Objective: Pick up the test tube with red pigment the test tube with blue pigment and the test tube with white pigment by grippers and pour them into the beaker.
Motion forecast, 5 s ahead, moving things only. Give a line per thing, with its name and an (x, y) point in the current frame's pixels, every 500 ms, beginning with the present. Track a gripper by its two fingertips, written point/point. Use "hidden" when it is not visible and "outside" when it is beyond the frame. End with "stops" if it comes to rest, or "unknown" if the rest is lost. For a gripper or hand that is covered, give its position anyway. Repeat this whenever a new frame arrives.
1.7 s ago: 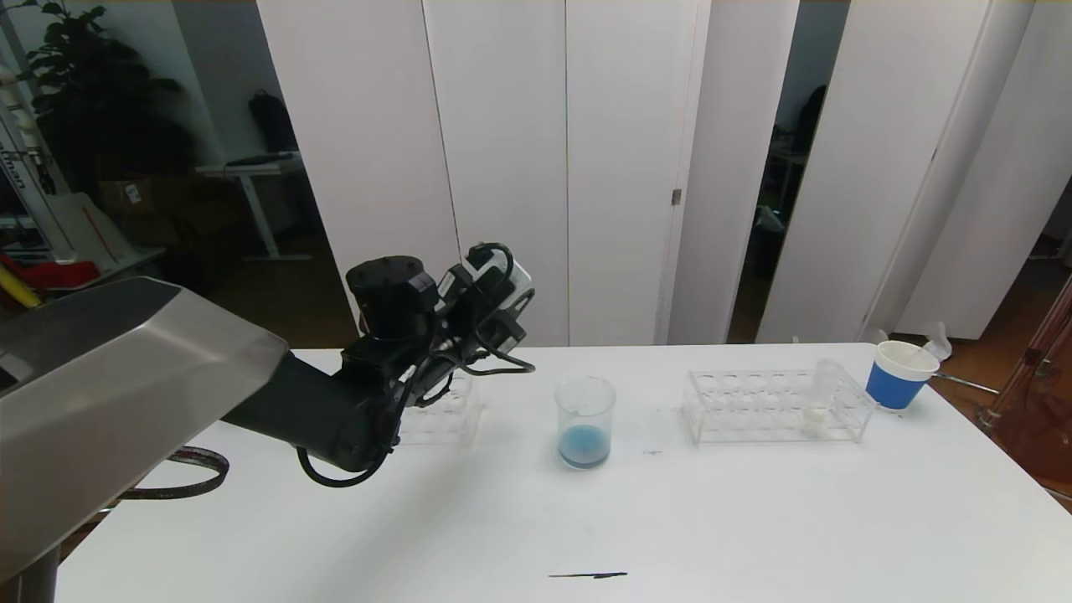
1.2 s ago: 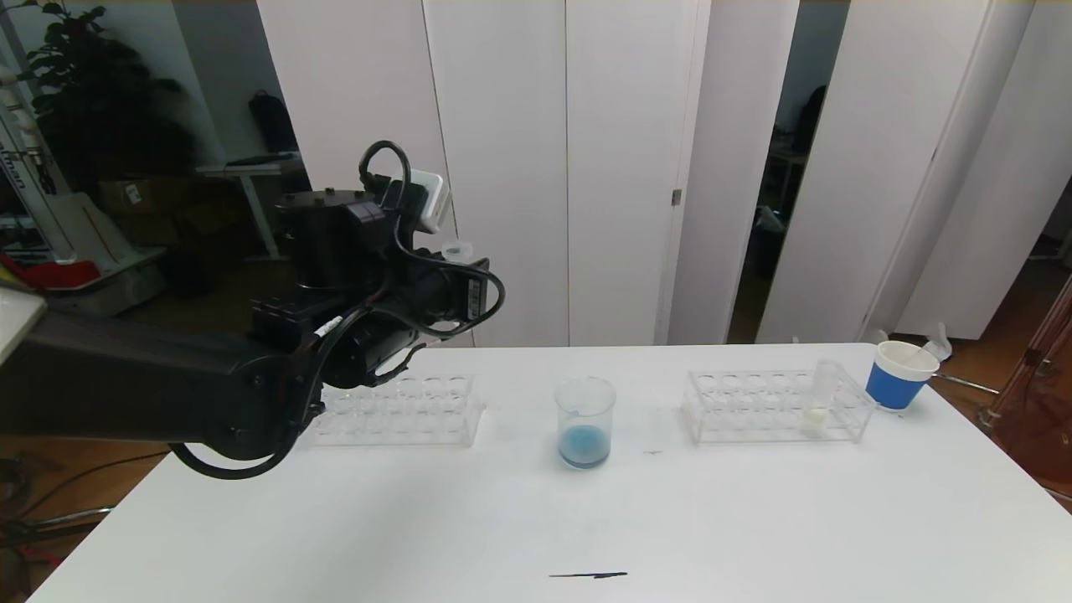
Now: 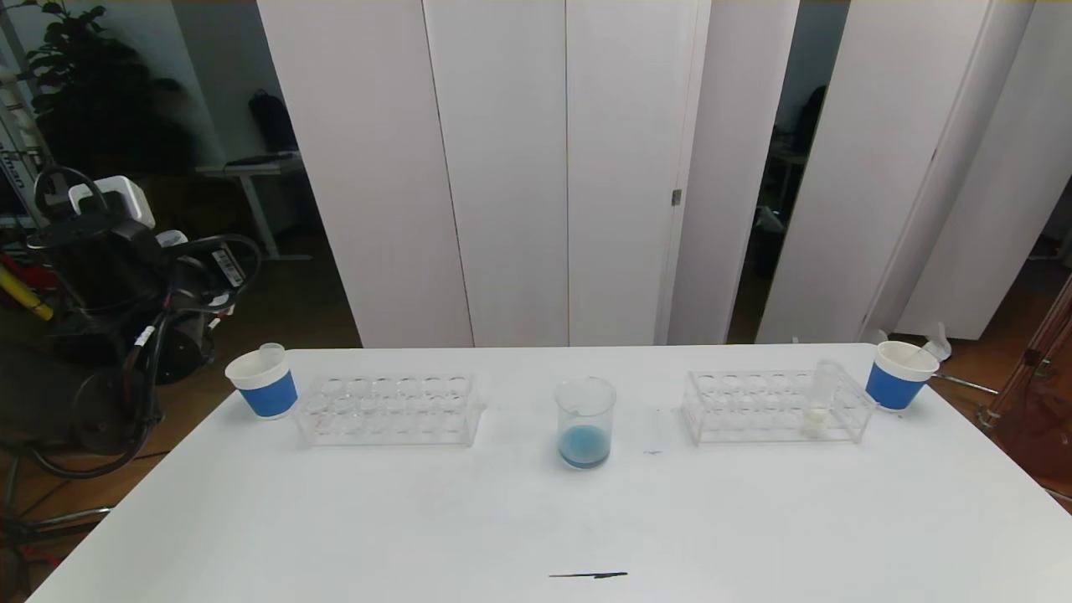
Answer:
empty clear test tube: (194, 276) (221, 318) (241, 348) (251, 366) (251, 370) (254, 370) (245, 373) stops
left gripper: (203, 261)/(231, 255) (218, 303)/(244, 299) (237, 333)/(262, 330) (251, 350)/(278, 346) (254, 352)/(281, 347) (243, 350)/(299, 343) (224, 337)/(293, 328) (199, 291)/(270, 281) (69, 278)/(121, 270) (0, 271)/(42, 265) outside

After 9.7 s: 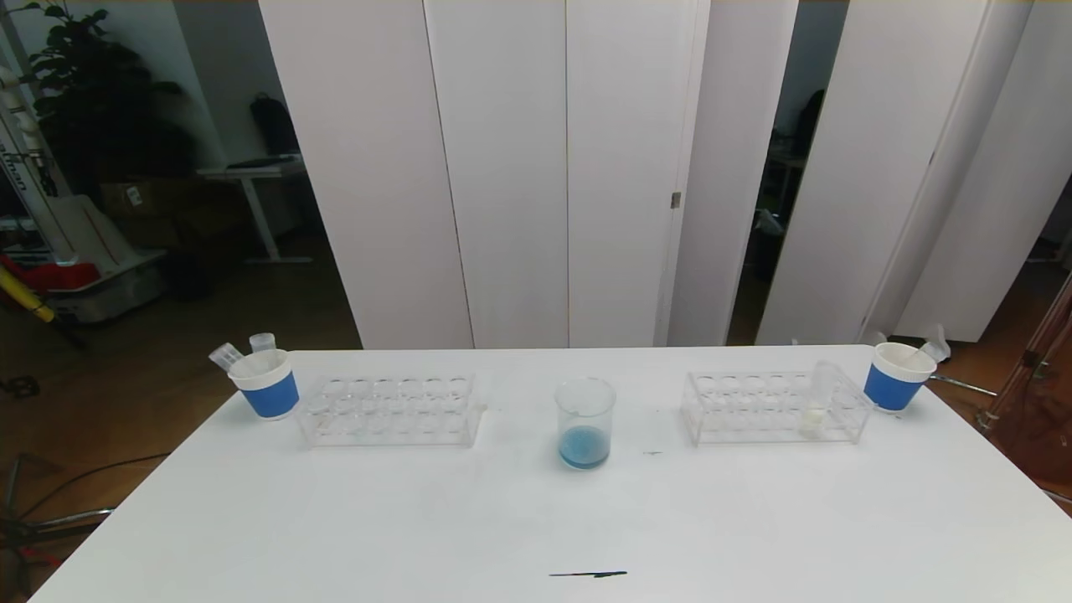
test tube with white pigment: (821, 397) (821, 397) (821, 397) (821, 397) (821, 397) (821, 397) (821, 397) (820, 397) (820, 389) (825, 361) (826, 326)
right gripper: outside (975, 297)/(1036, 300) (872, 340)/(931, 343) (833, 391)/(894, 389) (803, 387)/(864, 382) (775, 377)/(837, 373) (777, 377)/(828, 373) (797, 376)/(822, 375) (797, 368)/(822, 366) (803, 340)/(829, 339) (804, 306)/(831, 304)

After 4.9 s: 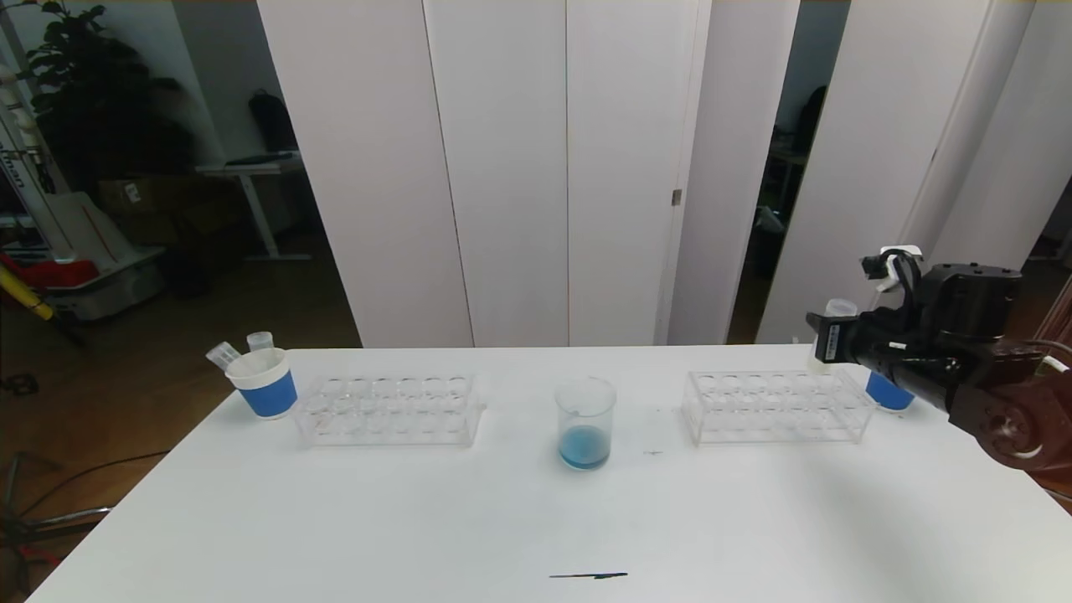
test tube with white pigment: (829, 337) (793, 274) (725, 243) (683, 244) (657, 275) (639, 281) (622, 294) (612, 301) (604, 301) (603, 294) (603, 290)
right gripper: (807, 317)/(834, 315) (769, 255)/(797, 252) (699, 228)/(727, 223) (656, 236)/(683, 224) (630, 271)/(650, 253) (611, 289)/(625, 262) (597, 303)/(607, 275) (586, 310)/(593, 282) (579, 313)/(584, 285) (578, 304)/(582, 280) (579, 301)/(582, 276)

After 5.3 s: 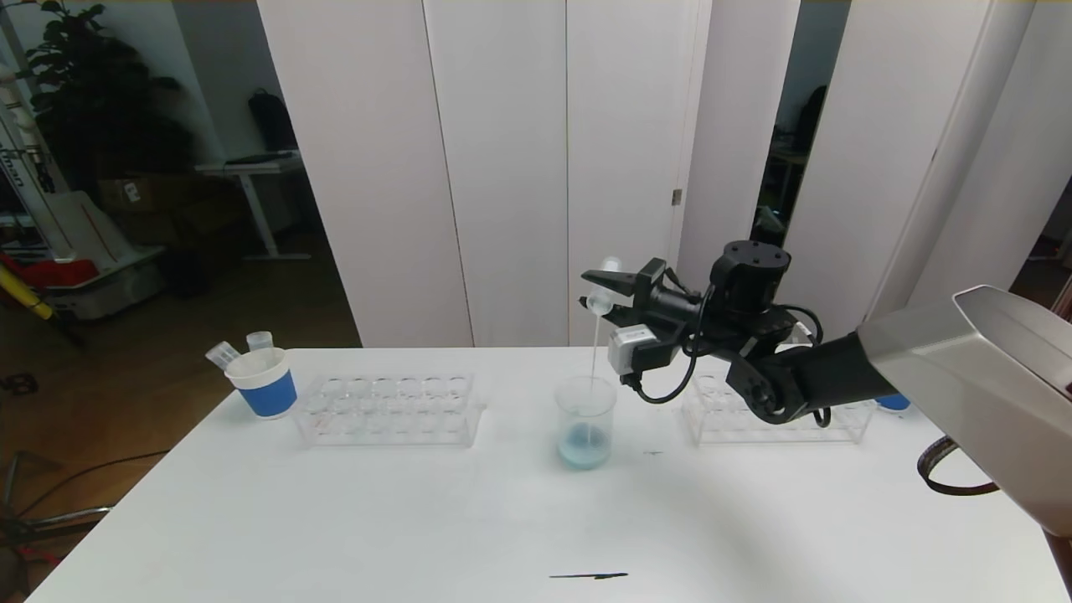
test tube with white pigment: (603, 288) (603, 278) (601, 271) (602, 267) (633, 255) (664, 248) (763, 266) (917, 253) (987, 242) (963, 271) (928, 316)
right gripper: (580, 300)/(583, 275) (578, 289)/(579, 264) (576, 283)/(578, 259) (576, 279)/(578, 255) (606, 264)/(608, 240) (637, 241)/(656, 227) (737, 245)/(769, 242) (892, 228)/(926, 229) (966, 218)/(998, 220) (945, 248)/(975, 251) (911, 294)/(939, 296)

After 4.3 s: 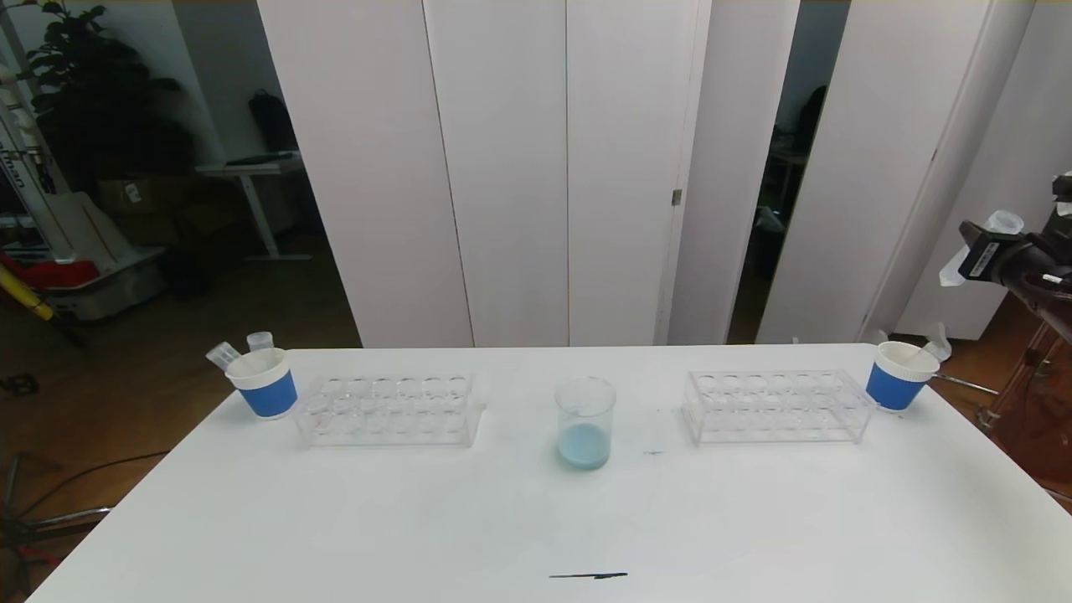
test tube with white pigment: (980, 250) (945, 295) (909, 341) (907, 352) (909, 359) stops
right gripper: (961, 226)/(992, 230) (927, 272)/(955, 275) (892, 319)/(919, 321) (888, 321)/(924, 325) (889, 316)/(934, 324) (892, 316)/(946, 326) (909, 310)/(966, 319) (946, 268)/(1003, 277) (1001, 194)/(1056, 204) (1067, 131)/(1070, 141) outside

